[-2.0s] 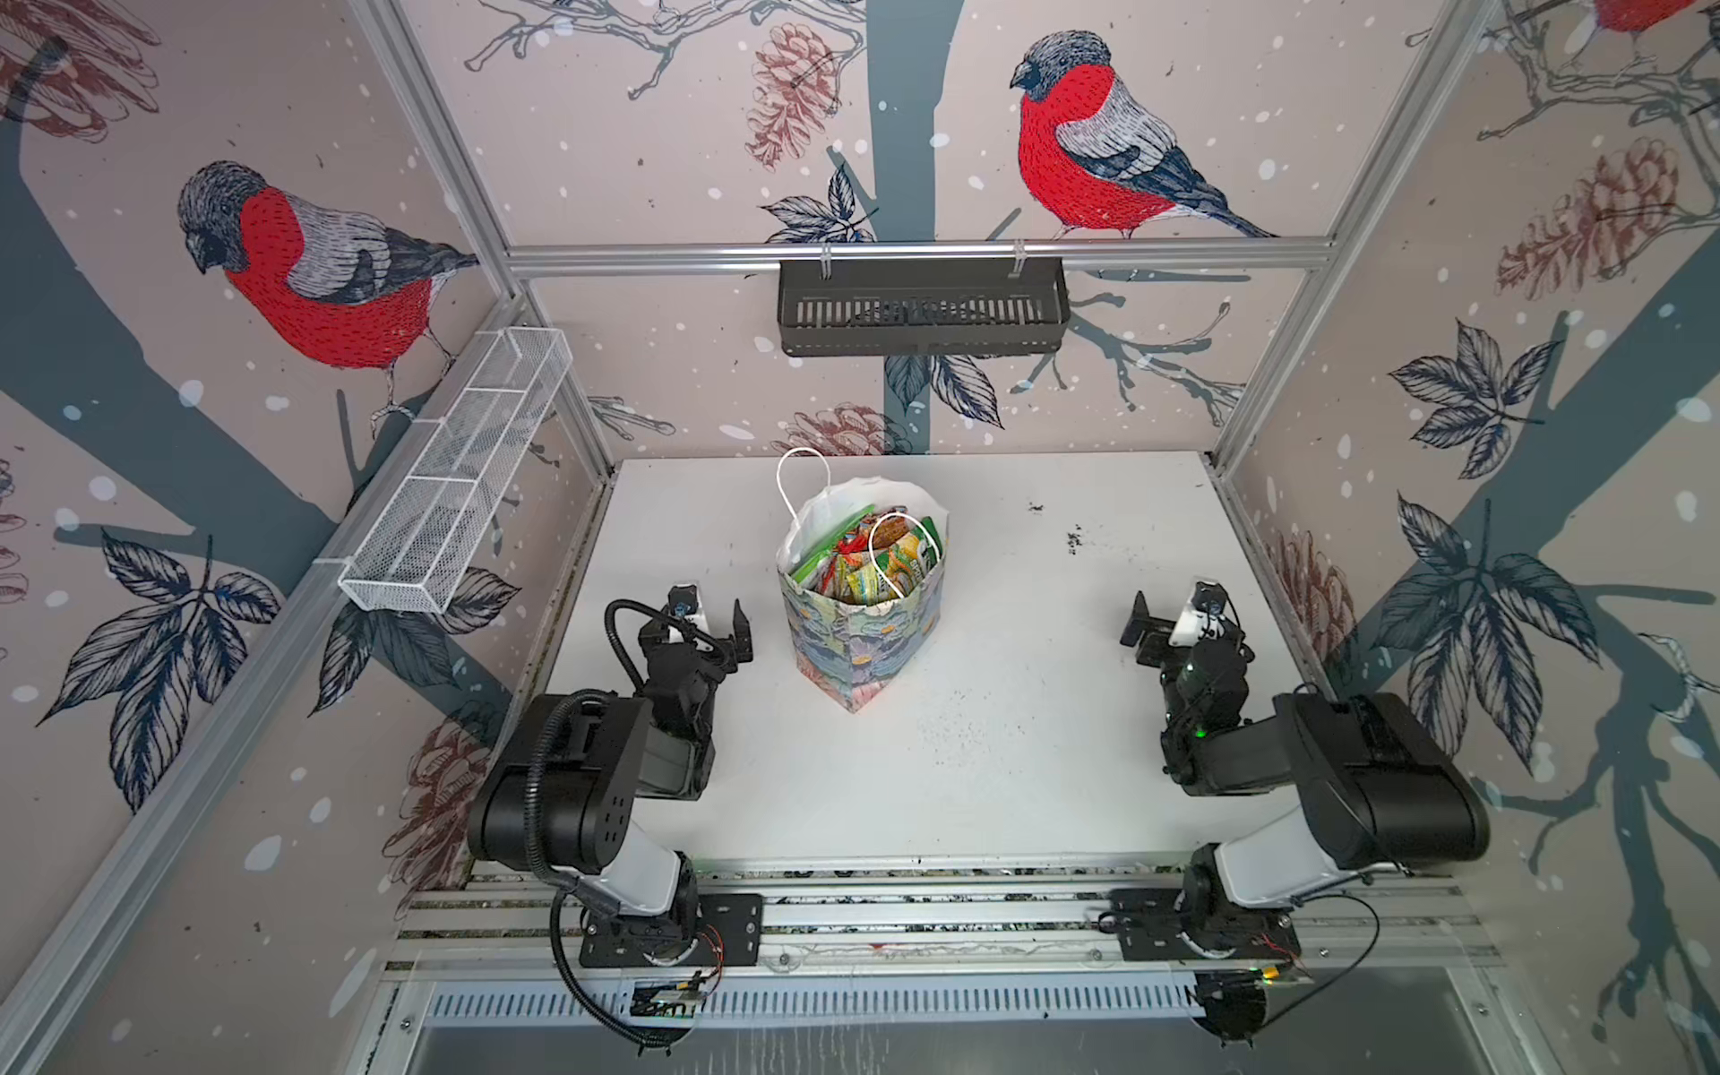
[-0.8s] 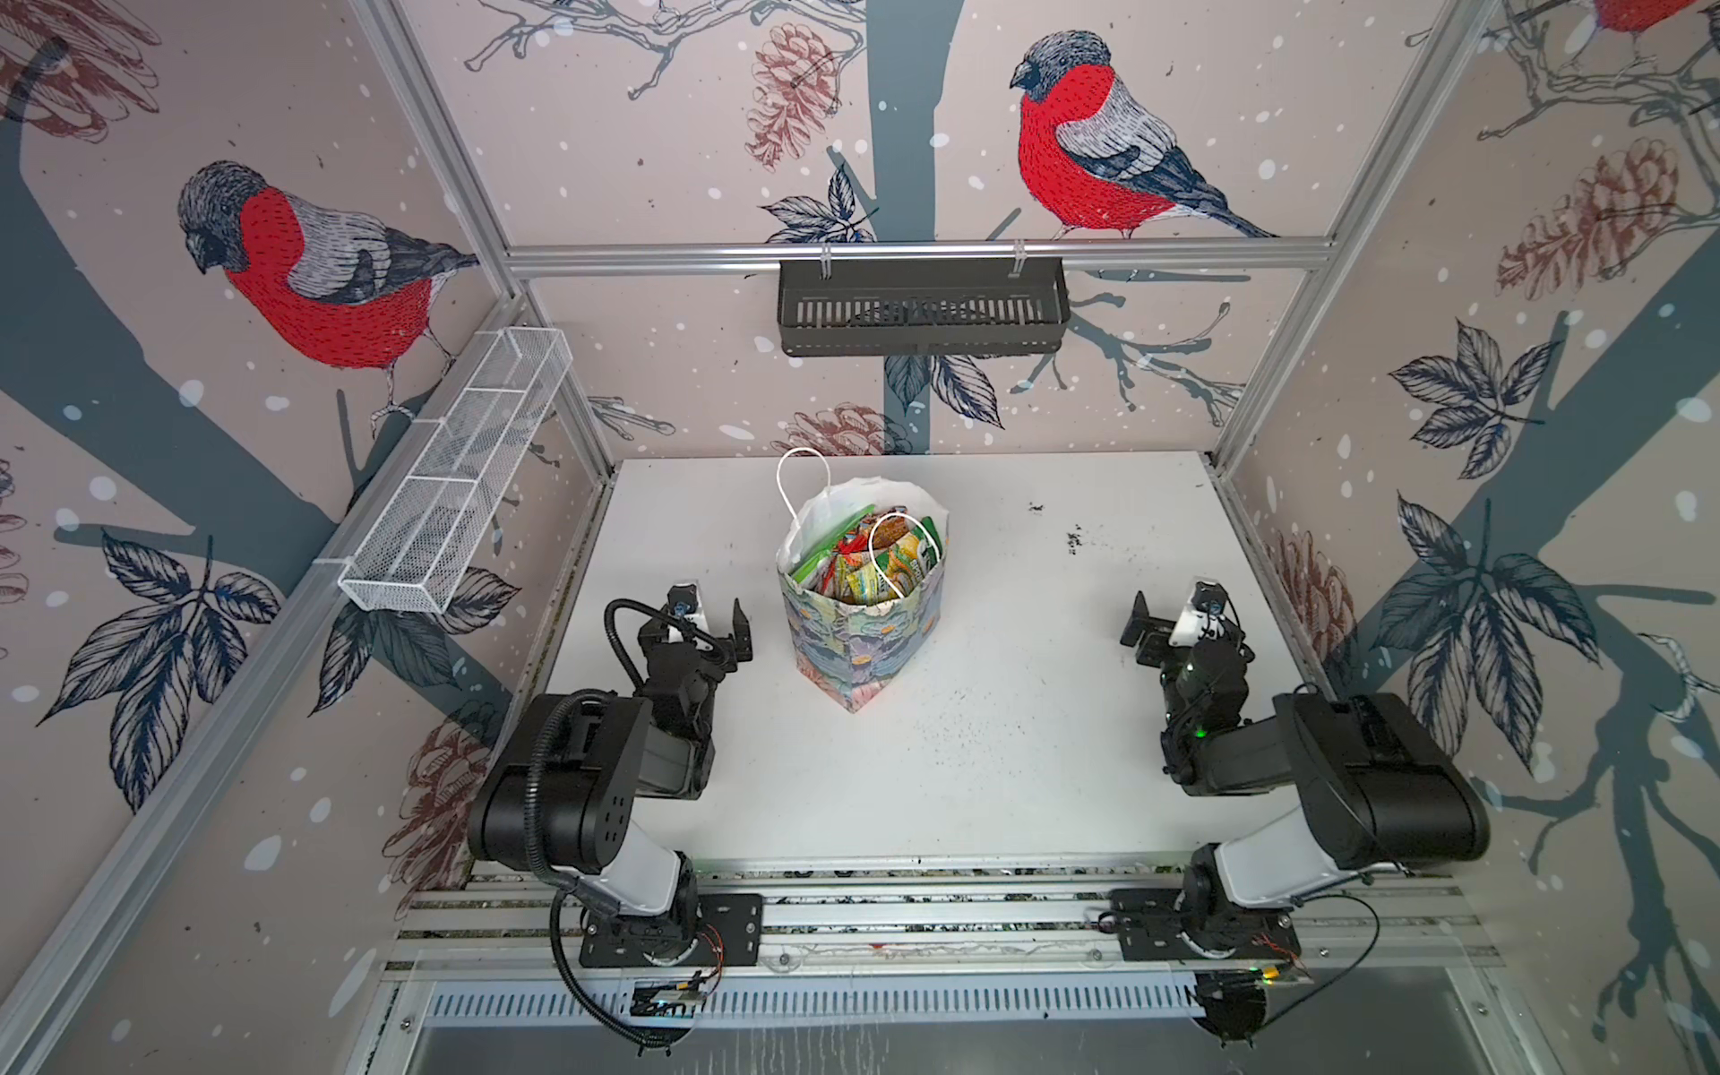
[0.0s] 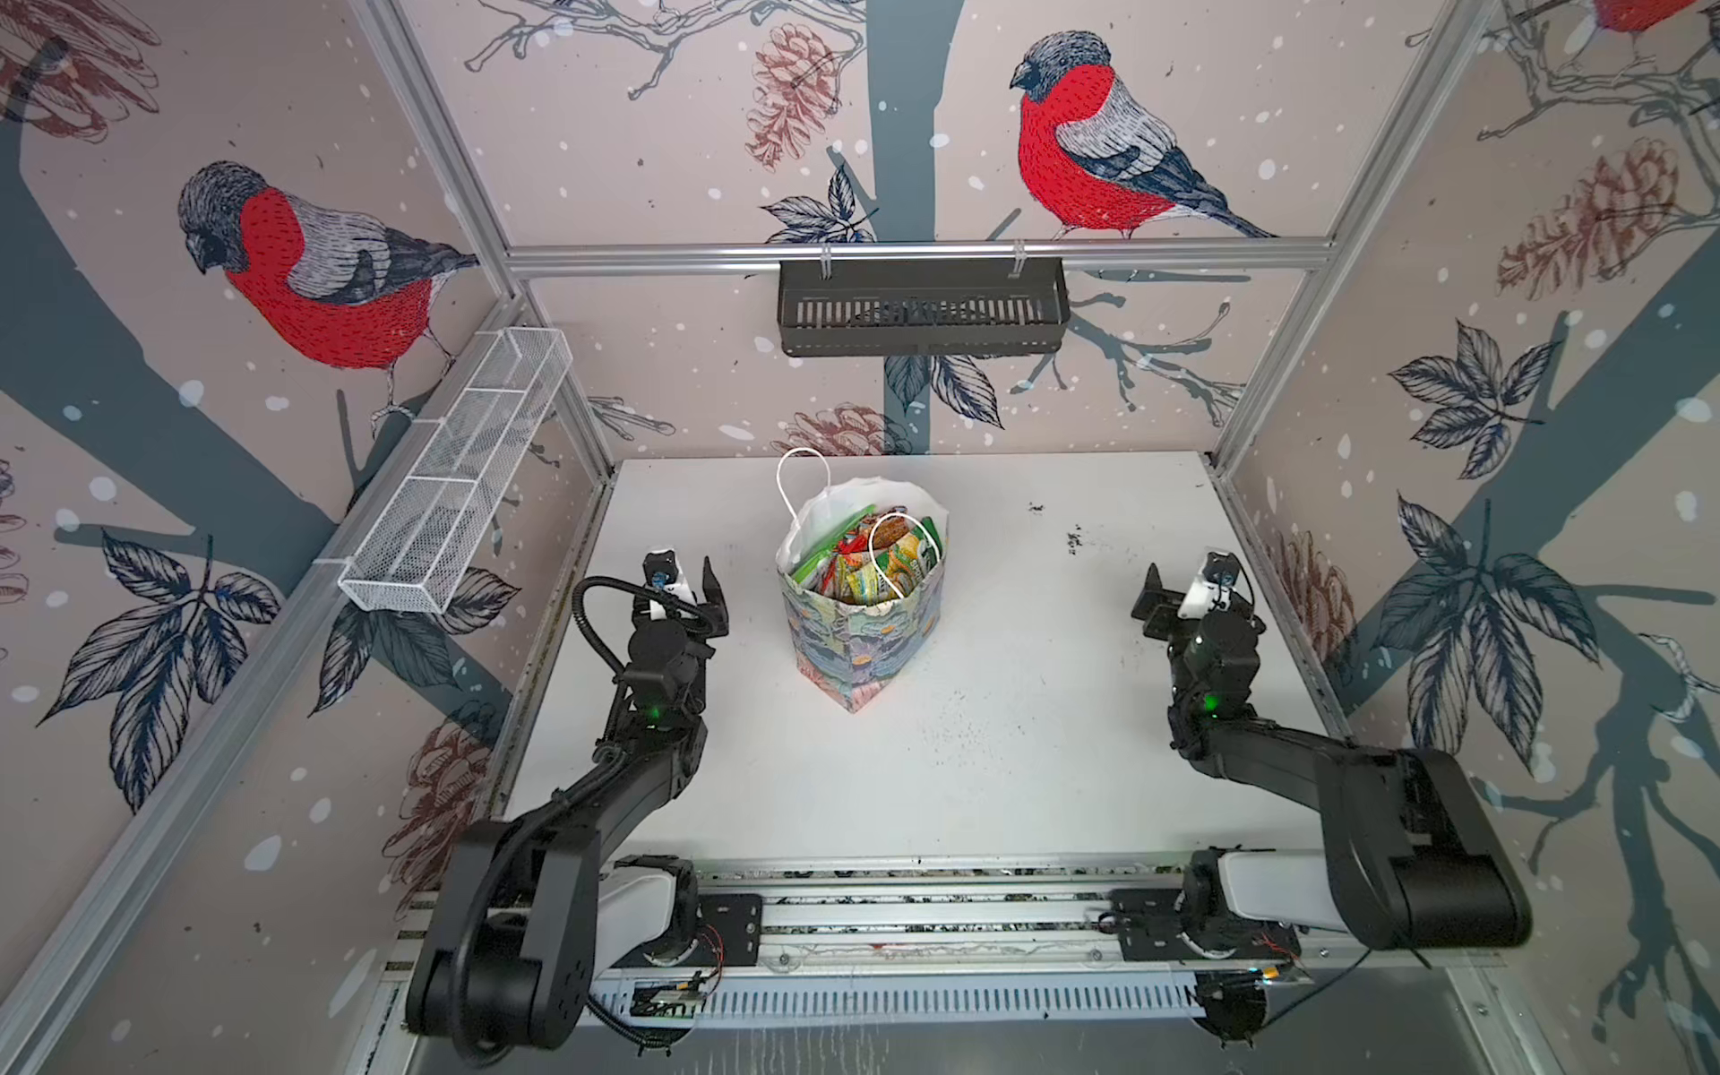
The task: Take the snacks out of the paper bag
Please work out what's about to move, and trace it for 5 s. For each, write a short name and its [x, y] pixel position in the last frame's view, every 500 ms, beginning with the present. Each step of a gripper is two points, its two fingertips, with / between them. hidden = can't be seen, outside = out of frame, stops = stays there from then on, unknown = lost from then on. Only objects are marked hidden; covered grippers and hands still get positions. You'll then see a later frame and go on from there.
patterned paper bag: [863, 589] [863, 589] [863, 589] [863, 589] [863, 589] [863, 589] [868, 589] [893, 593] stops
yellow-green candy packet: [876, 567] [876, 567] [876, 567] [876, 567] [876, 567] [876, 567] [883, 574] [918, 606] [929, 611] stops
orange snack packet: [871, 551] [871, 551] [871, 551] [871, 551] [871, 551] [871, 551] [877, 556] [908, 581] [918, 586] stops
robot's left gripper: [662, 566]/[704, 560] [687, 508]/[713, 506] [728, 458]/[775, 462] [749, 503]/[791, 511] [764, 524]/[798, 530] [791, 511]/[812, 516] [815, 518]/[817, 518] [872, 521]/[874, 522] [890, 518]/[891, 519] stops
robot's right gripper: [1153, 568]/[1215, 580] [1098, 486]/[1136, 487] [967, 476]/[1004, 468] [936, 476]/[972, 464] [908, 468]/[937, 458] [894, 475]/[922, 464] [887, 495]/[913, 482] [931, 557]/[957, 543] [964, 574]/[989, 561] [944, 552]/[973, 534] [938, 615]/[966, 580]

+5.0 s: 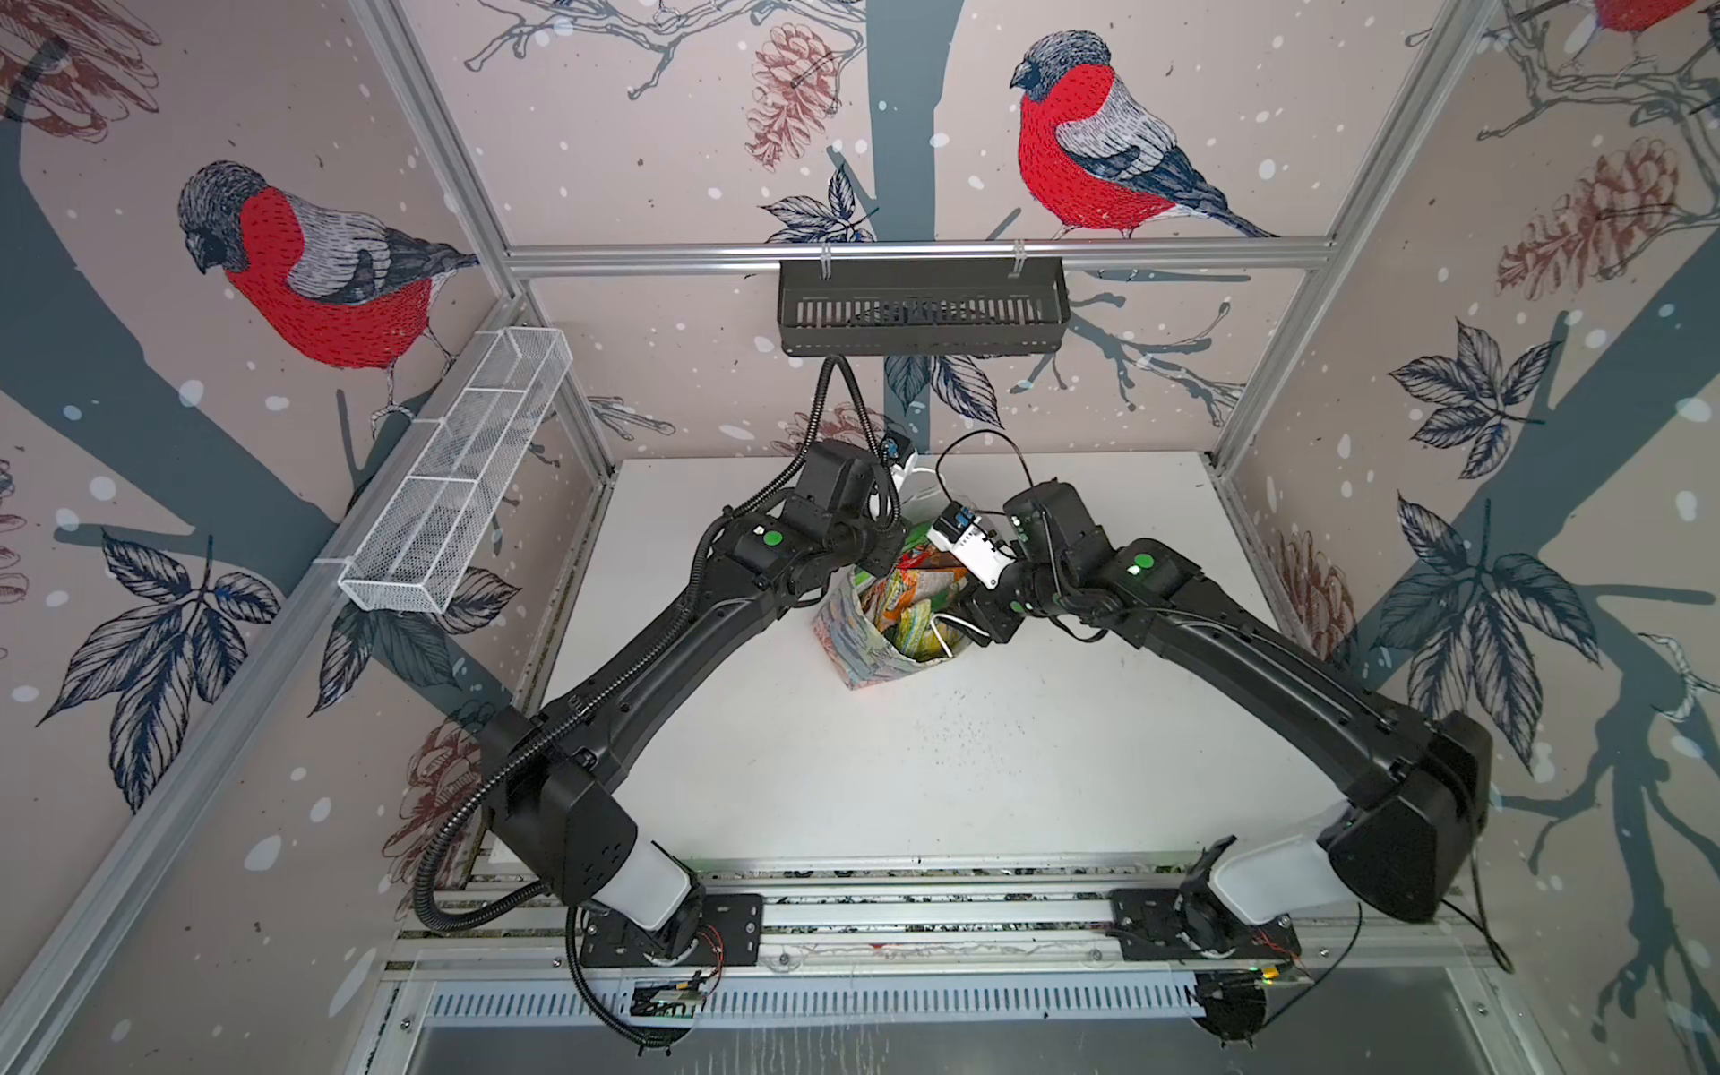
yellow-green candy packet: [927, 618] [919, 614] [910, 609] [900, 601] [903, 602] [914, 597] [933, 540] [1013, 476] [1075, 488] [1051, 537] [1070, 543]
robot's right gripper: [938, 615]/[966, 580] [920, 620]/[940, 577] [900, 623]/[912, 582] [892, 618]/[894, 608] [903, 608]/[904, 607] [923, 555]/[924, 554] [949, 502]/[950, 501] [1049, 430]/[1051, 430] [1118, 423]/[1119, 423] [1058, 488]/[1059, 488] [1036, 497]/[1037, 497]

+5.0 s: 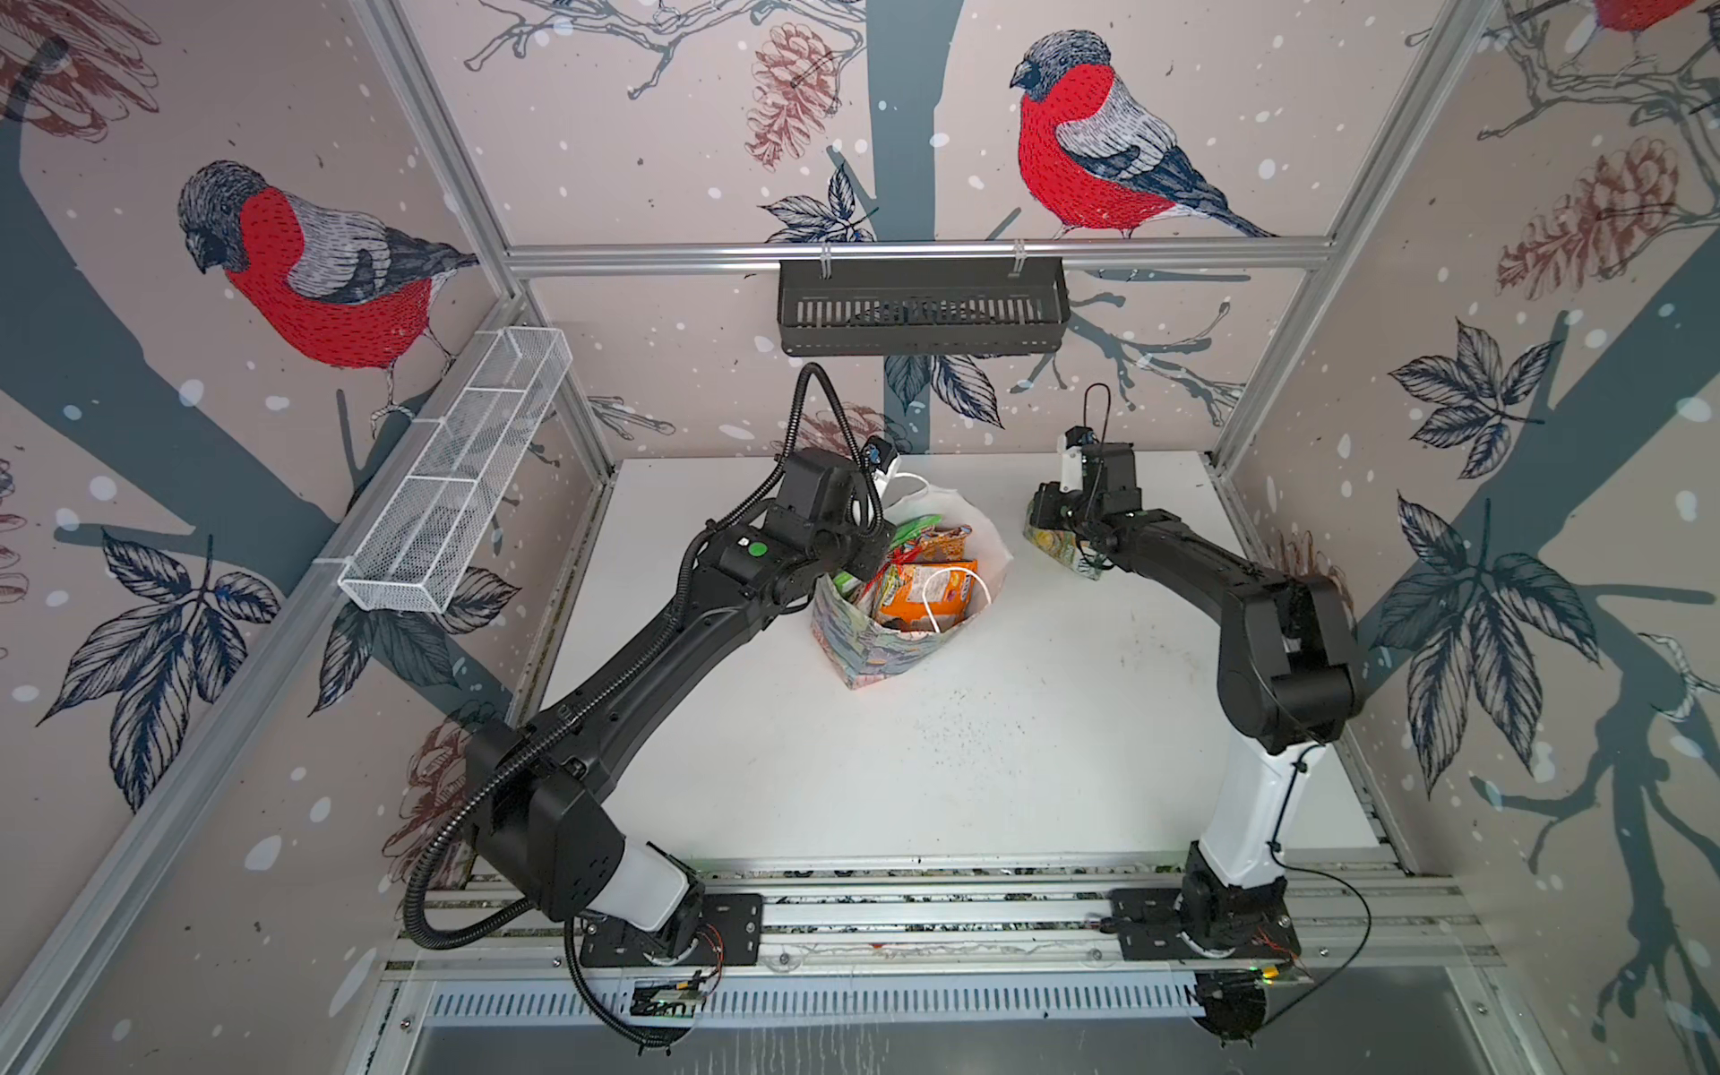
yellow-green candy packet: [1070, 543] hidden hidden [1032, 560] [1032, 569] stops
robot's right gripper: [1036, 497]/[1037, 497] [1039, 516]/[1040, 516] [1026, 488]/[1027, 488] [1027, 521]/[1028, 521] [1034, 525]/[1047, 527] [1037, 471]/[1047, 469] [962, 514]/[971, 507] [934, 567]/[942, 556] [918, 586]/[930, 568] [907, 579]/[920, 559] [905, 589]/[914, 573]

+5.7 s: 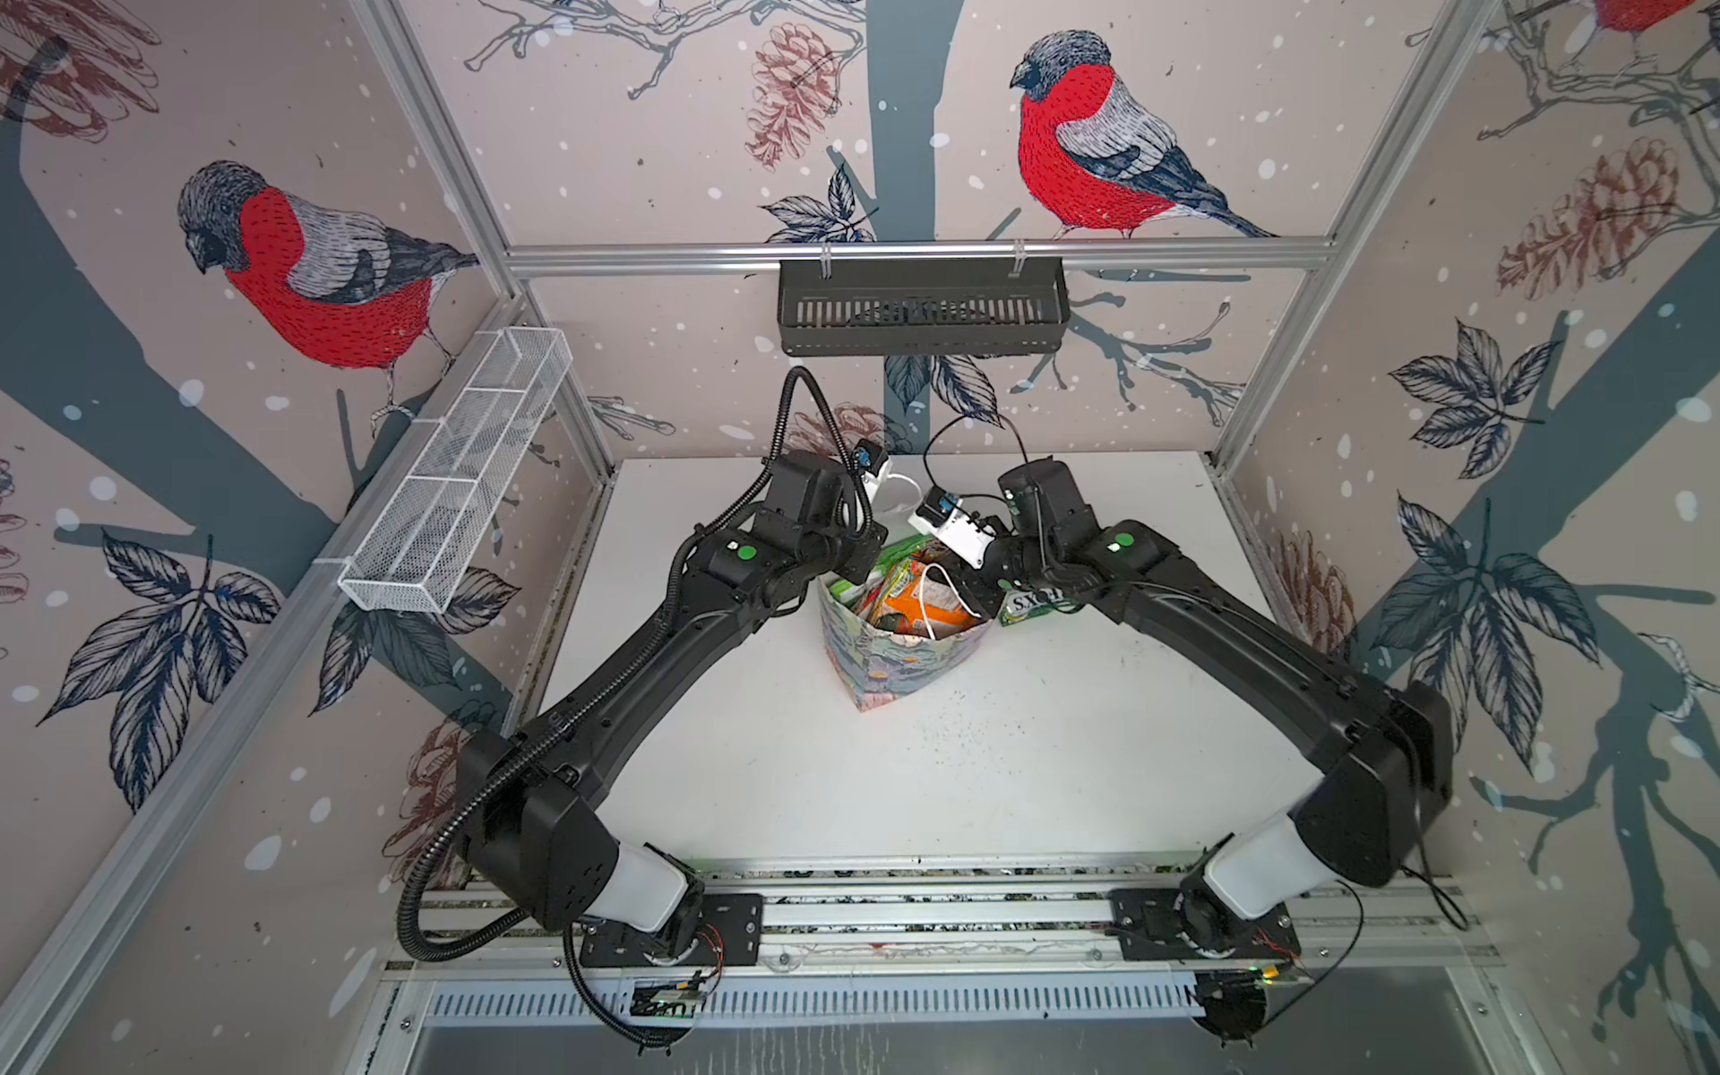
patterned paper bag: [903, 597] [915, 600] [921, 600] [904, 592] [913, 600] [923, 607] [928, 610] stops
orange snack packet: [924, 602] [932, 596] [936, 590] [928, 586] [936, 604] [942, 620] [942, 629] [940, 635] [938, 637] [938, 635] [946, 621]
robot's left gripper: [872, 525]/[873, 526] [872, 534]/[873, 535] [871, 510]/[873, 511] [866, 511]/[867, 512] [872, 523]/[874, 524] [904, 538]/[905, 539] stops
robot's right gripper: [929, 575]/[930, 572] [949, 540]/[951, 537] [942, 515]/[944, 513] [926, 519]/[945, 498] [949, 508]/[968, 493] [975, 597]/[991, 590] [960, 650]/[983, 629] [948, 623]/[970, 597] [936, 637]/[955, 610] [939, 624]/[941, 621] [959, 604]/[960, 602]

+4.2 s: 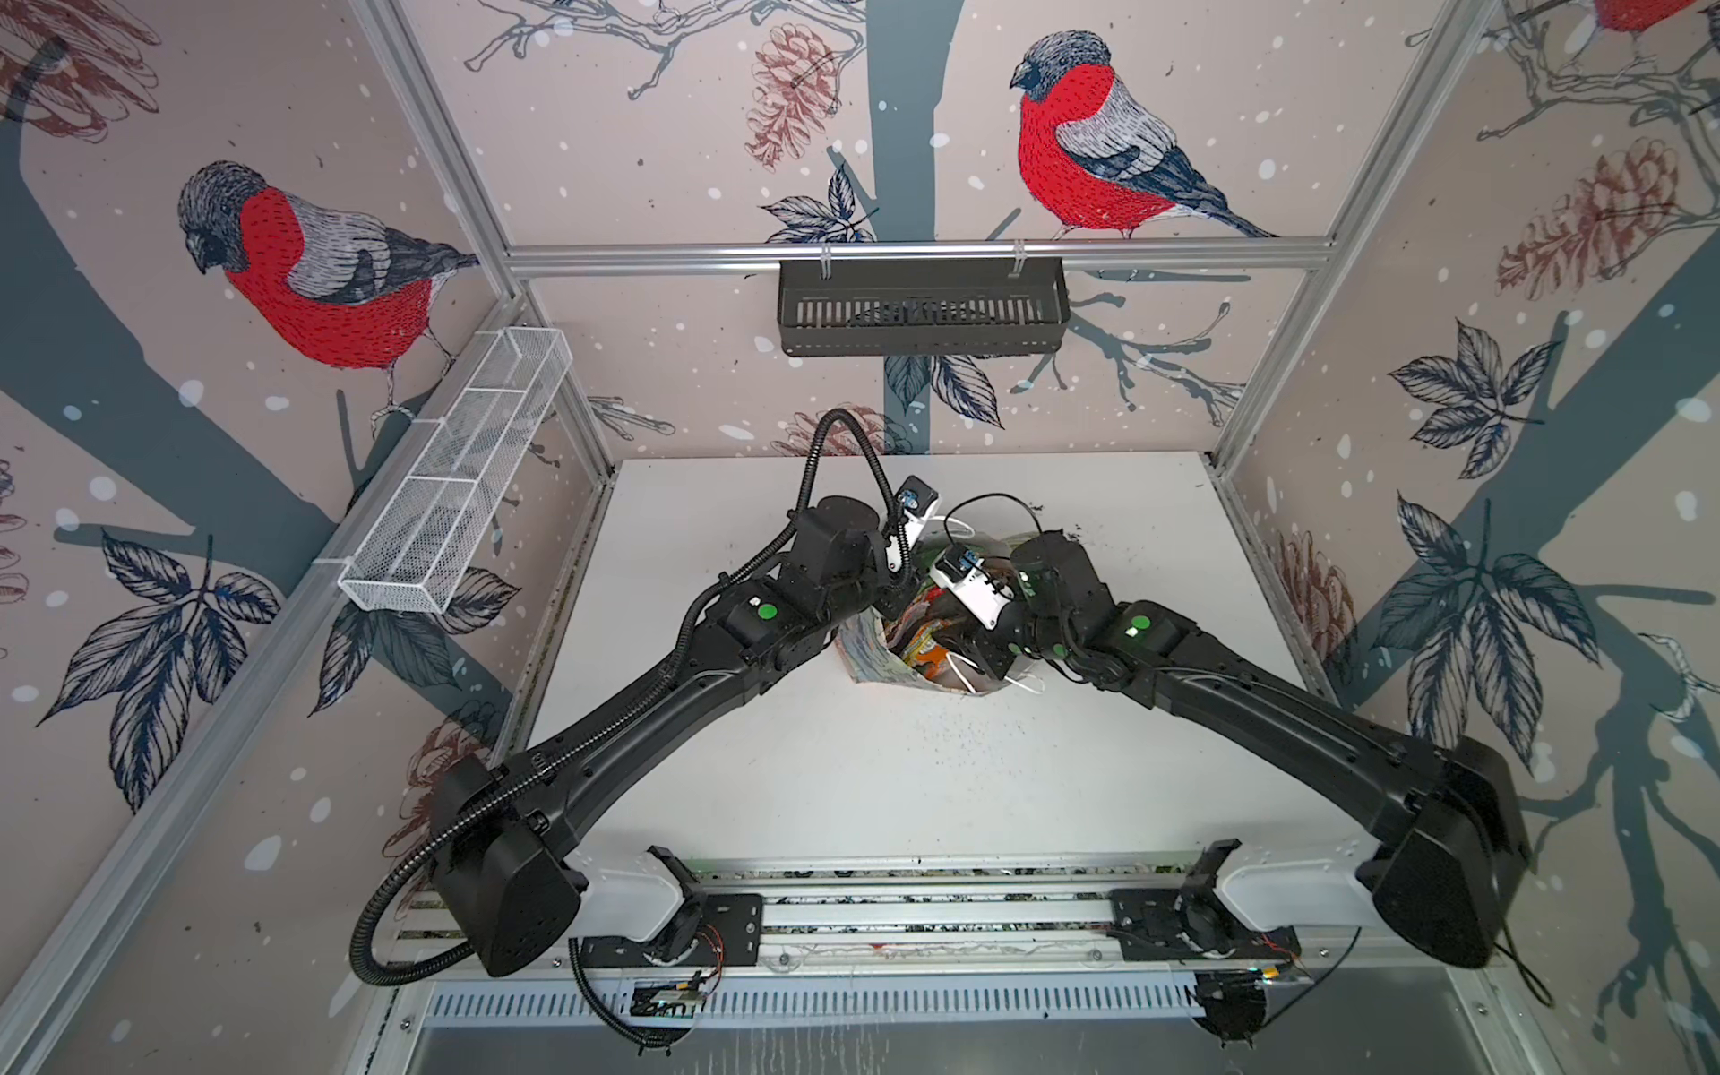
orange snack packet: [938, 637] [938, 634] [951, 612] [977, 564] [997, 526] [1000, 521] [998, 556] [975, 574] [961, 602] stops
robot's left gripper: [918, 543]/[920, 544] [917, 541]/[919, 542] [914, 534]/[915, 535] [912, 535]/[913, 536] [902, 538]/[904, 539] [894, 535]/[896, 536] [893, 536]/[894, 537] [892, 536]/[894, 537] [890, 537]/[891, 538] [888, 536]/[890, 537] [884, 515]/[886, 516]
robot's right gripper: [935, 636]/[954, 609] [941, 624]/[942, 623] [973, 589]/[974, 587] [1006, 536]/[1008, 534] [1043, 489]/[1046, 487] [1037, 475]/[1040, 473] [1028, 504]/[1031, 501] [981, 519]/[983, 516] [973, 570]/[1009, 526] [996, 565]/[1052, 509] [1041, 492]/[1077, 476]

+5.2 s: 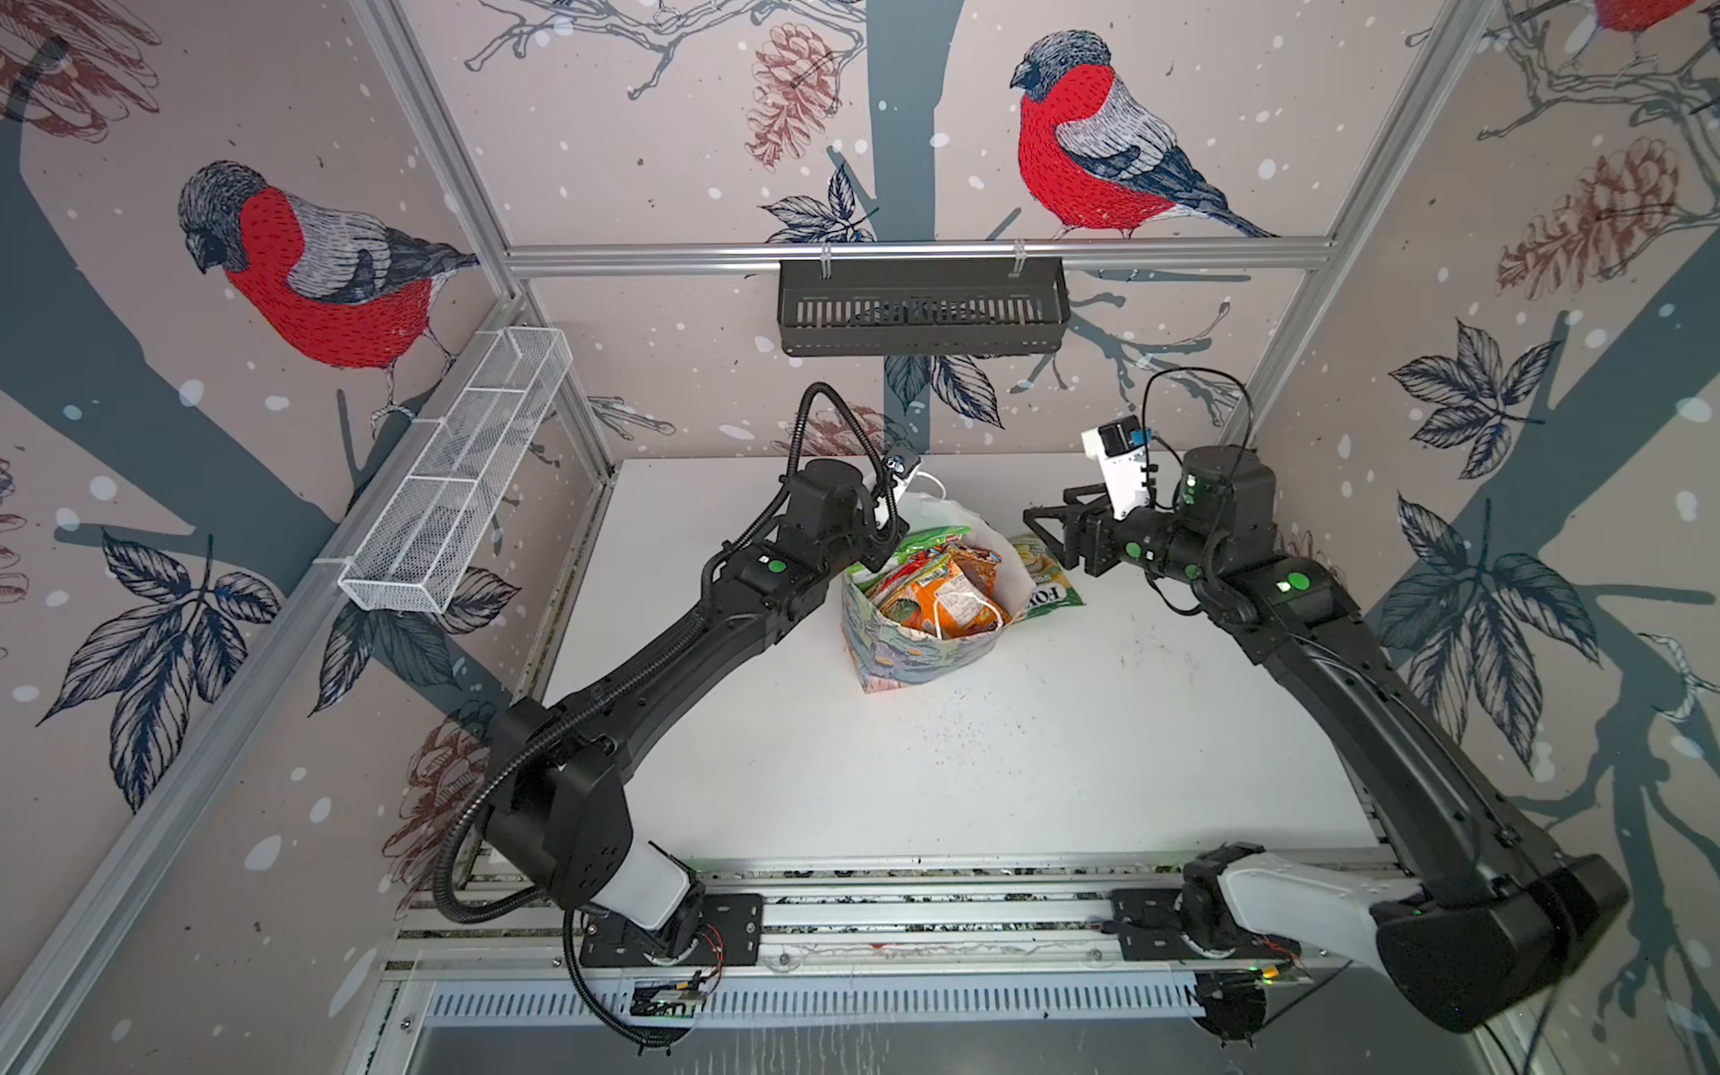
patterned paper bag: [930, 589] [926, 554] [922, 538] [922, 535] [922, 535] [922, 535] [912, 534] [897, 532] stops
orange snack packet: [946, 597] [936, 551] [928, 526] [924, 518] [924, 516] [924, 515] [912, 518] [898, 521] stops
robot's left gripper: [891, 498]/[893, 499] [913, 462]/[917, 465] [910, 456]/[915, 461] [856, 361]/[885, 371] [828, 438]/[854, 443] [834, 476]/[857, 479] [838, 480]/[841, 480] [818, 482]/[821, 482] [796, 459]/[827, 463] [797, 439]/[838, 446] [803, 445]/[837, 453]
robot's right gripper: [1026, 515]/[1063, 496] [1009, 540]/[1047, 524] [991, 519]/[1030, 503] [1002, 483]/[1045, 472] [1010, 486]/[1053, 475] [1016, 490]/[1058, 479] [1011, 494]/[1053, 486] stops

